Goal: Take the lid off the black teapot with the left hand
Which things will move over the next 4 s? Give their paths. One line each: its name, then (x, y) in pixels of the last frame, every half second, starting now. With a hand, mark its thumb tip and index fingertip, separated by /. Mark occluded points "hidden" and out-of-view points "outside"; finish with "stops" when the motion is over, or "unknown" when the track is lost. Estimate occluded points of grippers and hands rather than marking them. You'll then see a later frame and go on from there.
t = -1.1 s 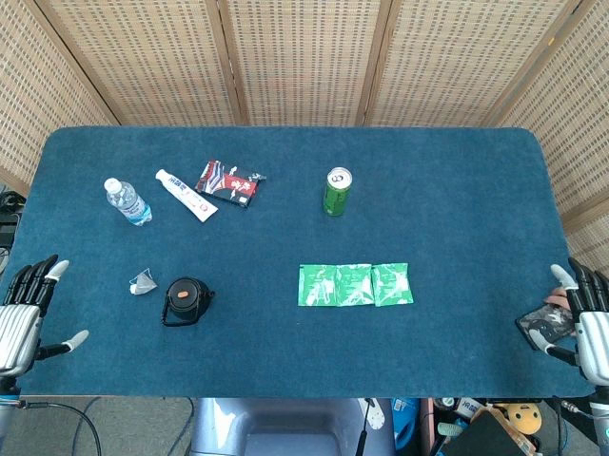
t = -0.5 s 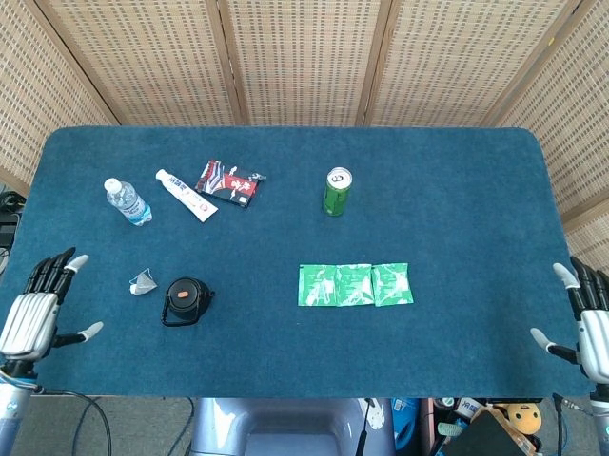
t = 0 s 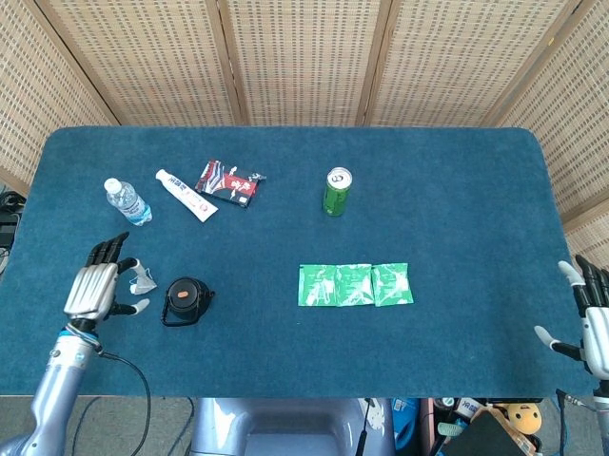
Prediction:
black teapot lid with orange knob: (184, 294) (184, 294) (184, 294) (184, 293) (185, 291) (170, 290) (136, 303) (133, 313) (140, 314)
left robot hand: (147, 301)/(144, 273) (178, 300)/(177, 283) (182, 301)/(182, 286) (182, 300)/(182, 288) (184, 297)/(183, 287) (169, 296)/(168, 285) (135, 309)/(134, 299) (130, 318)/(126, 285) (107, 308)/(91, 251)

